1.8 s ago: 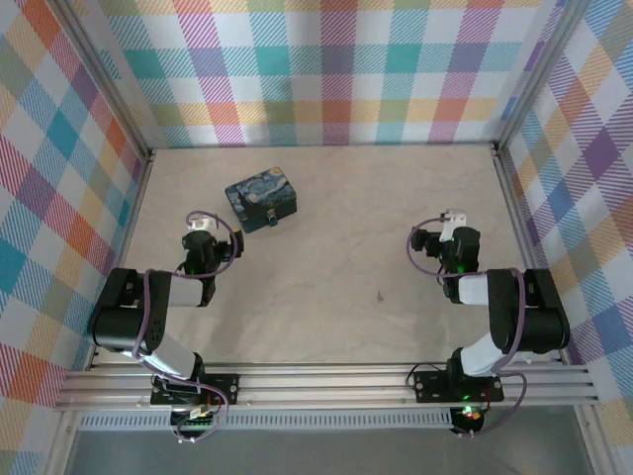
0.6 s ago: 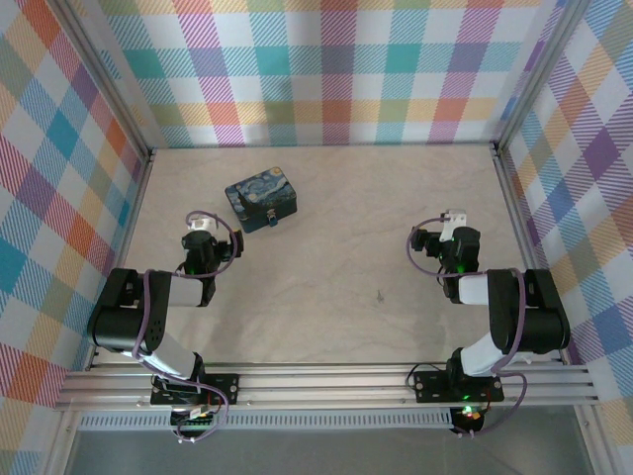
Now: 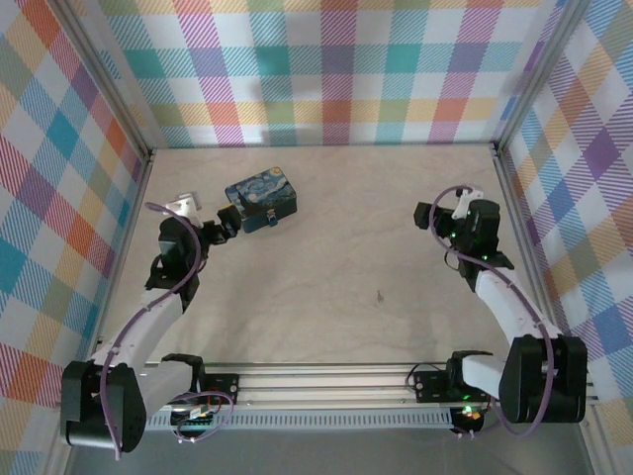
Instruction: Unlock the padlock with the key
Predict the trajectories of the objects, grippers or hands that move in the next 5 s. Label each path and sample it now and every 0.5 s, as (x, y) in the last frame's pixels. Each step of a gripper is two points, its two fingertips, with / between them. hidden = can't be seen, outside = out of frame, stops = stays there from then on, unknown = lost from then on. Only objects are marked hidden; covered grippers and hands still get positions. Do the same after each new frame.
small metal key: (380, 296) (380, 296) hidden hidden hidden hidden hidden hidden (366, 257) stops
robot's left gripper: (200, 215)/(232, 207) (249, 232)/(273, 222) (286, 242)/(310, 234) (292, 239)/(317, 231) (289, 237)/(314, 229) (283, 238)/(309, 230) (282, 239)/(308, 231) (282, 239)/(308, 231) (303, 236)/(325, 232) (354, 235)/(366, 240) (367, 246)/(374, 250)
robot's right gripper: (422, 205)/(454, 212) (389, 231)/(419, 236) (380, 289)/(407, 291) (380, 302)/(399, 301) (376, 300)/(389, 299) (376, 299)/(383, 299) (378, 299)/(380, 299) (379, 297)/(379, 297) (369, 276)/(370, 276) (364, 260)/(364, 260) (365, 267)/(365, 267)

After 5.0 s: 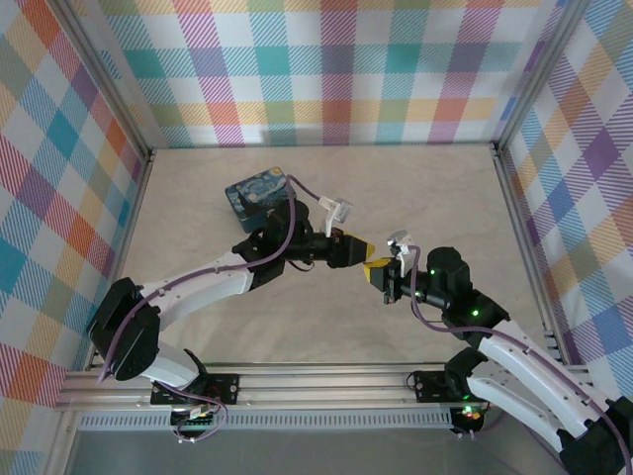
small metal key: (365, 259) (366, 261) (364, 255) (362, 248) (360, 241) (360, 240) (360, 239) (360, 237) (365, 246) (370, 254) (373, 258)
robot's left gripper: (367, 246)/(374, 250) (373, 255)/(374, 256) (370, 247)/(370, 247) (364, 226)/(365, 226) (365, 224)/(365, 224) (364, 225)/(364, 225) (364, 226)/(364, 226) (363, 225)/(365, 228) (351, 220)/(363, 231) (300, 208)/(329, 211) (286, 206)/(317, 207)
robot's right gripper: (365, 267)/(365, 267) (366, 267)/(366, 267) (365, 269)/(374, 262) (356, 260)/(363, 249) (354, 248)/(358, 237) (356, 241)/(358, 238) (358, 240)/(358, 240) (359, 241)/(359, 241) (360, 248)/(360, 248) (371, 259)/(371, 259) (376, 265)/(376, 265)

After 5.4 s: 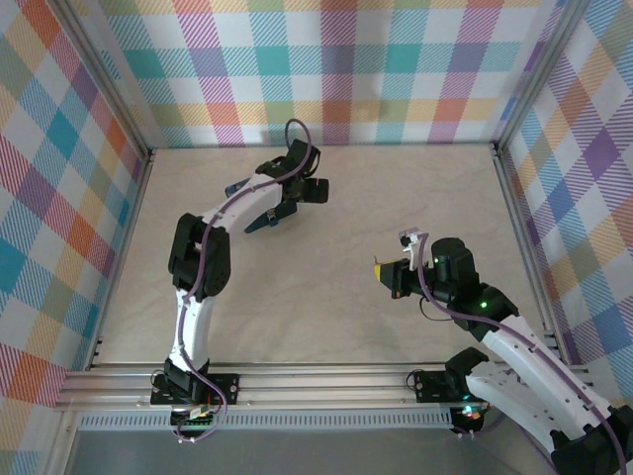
small metal key: (376, 261) (377, 264) (381, 265) (395, 262) (409, 258) (415, 254) (415, 256) (410, 258) (391, 257) (365, 244) (346, 231)
blue painted tin box: (261, 199) (261, 199) (261, 201) (282, 208) (308, 222) (320, 237) (327, 236) stops
small blue padlock: (273, 220) (273, 220) (269, 223) hidden hidden hidden hidden hidden hidden (319, 259) (319, 259)
robot's left gripper: (289, 190)/(319, 192) (288, 189)/(318, 192) (289, 191)/(318, 194) (294, 216)/(324, 222) (303, 243)/(335, 251) (323, 260)/(354, 269) (352, 248)/(383, 258) (336, 245)/(368, 255) (296, 248)/(325, 247) (296, 244)/(320, 243) (296, 246)/(319, 247)
robot's right gripper: (377, 267)/(377, 267) (378, 271)/(379, 271) (381, 274)/(381, 274) (399, 266)/(399, 266) (409, 267)/(409, 267) (415, 259)/(416, 259) (417, 262)/(417, 262) (412, 266)/(412, 266) (392, 263)/(392, 263) (360, 248)/(360, 248) (345, 239)/(345, 239)

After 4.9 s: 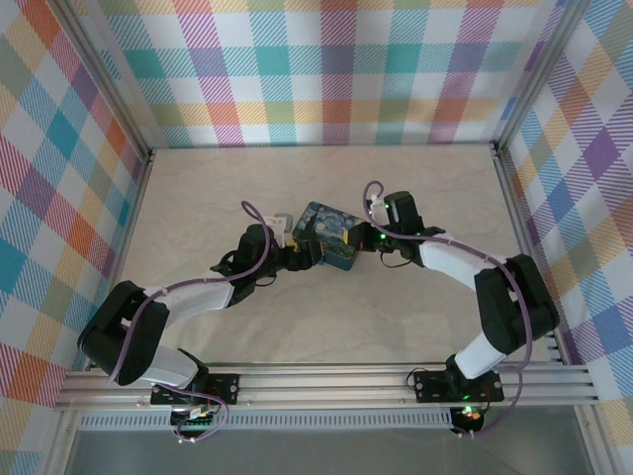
small metal key: (346, 231) (345, 236) (345, 236) (345, 236) (346, 236) (347, 235) (348, 235) (348, 235) (350, 233) (354, 235) (353, 264)
robot's left gripper: (296, 245)/(319, 246) (300, 254)/(320, 257) (308, 256)/(324, 260) (311, 257)/(326, 261) (318, 256)/(330, 259) (320, 255)/(330, 258) (325, 256)/(332, 258) (326, 256)/(334, 257) (328, 256)/(333, 257) (331, 259)/(336, 258) (333, 261)/(337, 260)
robot's right gripper: (345, 238)/(346, 238) (346, 244)/(346, 244) (346, 244)/(346, 244) (346, 243)/(347, 244) (347, 242)/(348, 242) (348, 242)/(348, 242) (348, 242)/(348, 242) (349, 242)/(349, 242) (349, 241)/(349, 241) (357, 234)/(357, 234) (354, 276)/(354, 276)

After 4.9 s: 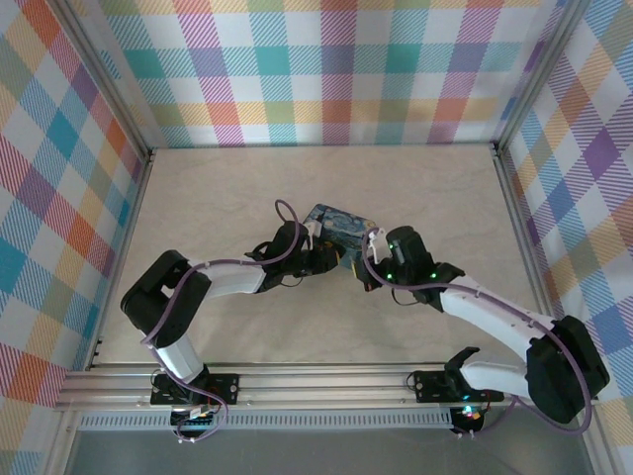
small metal key: (353, 260) (351, 278) (348, 278) (346, 276) (345, 275) (344, 274) stops
robot's right gripper: (354, 267)/(355, 267) (351, 287)/(351, 287) (349, 284)/(349, 284) (348, 284)/(349, 284) (346, 281)/(346, 281) (344, 280)/(344, 280) (343, 279)/(343, 279) (344, 276)/(344, 276) stops

